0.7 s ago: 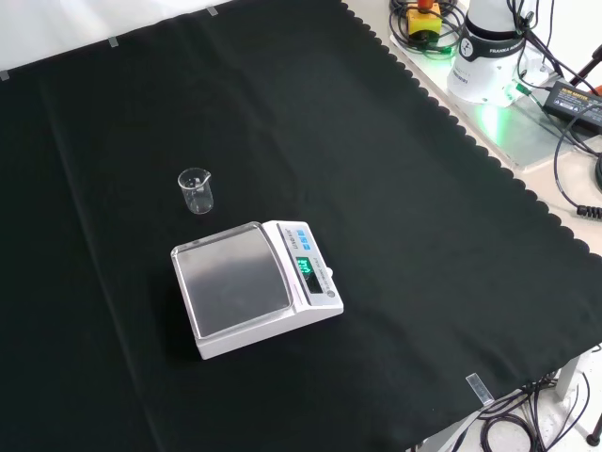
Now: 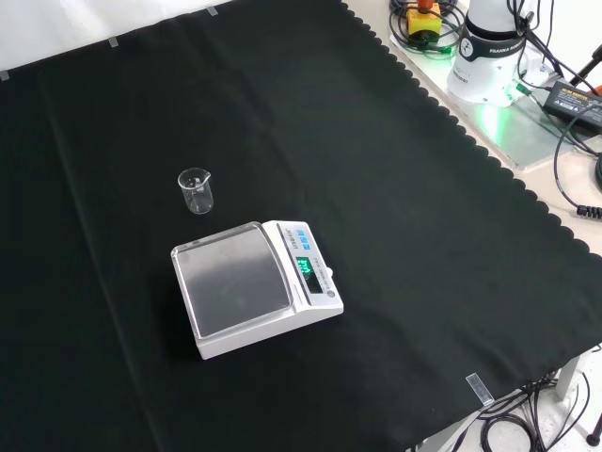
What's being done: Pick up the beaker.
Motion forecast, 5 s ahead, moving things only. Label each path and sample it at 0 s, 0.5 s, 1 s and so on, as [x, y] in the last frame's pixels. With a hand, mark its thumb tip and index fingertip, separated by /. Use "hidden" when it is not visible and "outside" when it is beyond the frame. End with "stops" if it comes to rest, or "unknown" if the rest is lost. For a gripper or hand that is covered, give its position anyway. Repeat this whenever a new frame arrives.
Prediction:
white five-fingered robot hand: outside outside outside [249, 55]/[167, 38] [250, 92]/[171, 81] [251, 130]/[176, 124] [252, 168]/[180, 167] [234, 178]/[160, 175] [223, 185]/[150, 181] [222, 187]/[156, 184] [221, 189]/[162, 186]

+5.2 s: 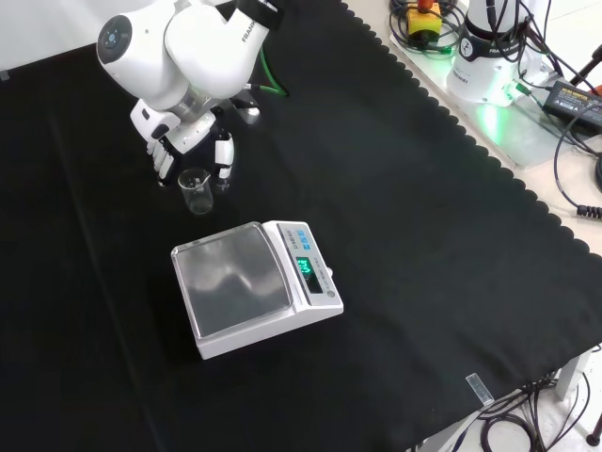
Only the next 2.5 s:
clear glass beaker: [196, 191] [196, 191] [196, 189] [195, 183] [195, 177] [195, 173]
white five-fingered robot hand: [221, 190]/[165, 187] [218, 195]/[168, 196] [216, 195]/[171, 199] [216, 188]/[172, 192] [216, 181]/[174, 186] [215, 177]/[175, 182]

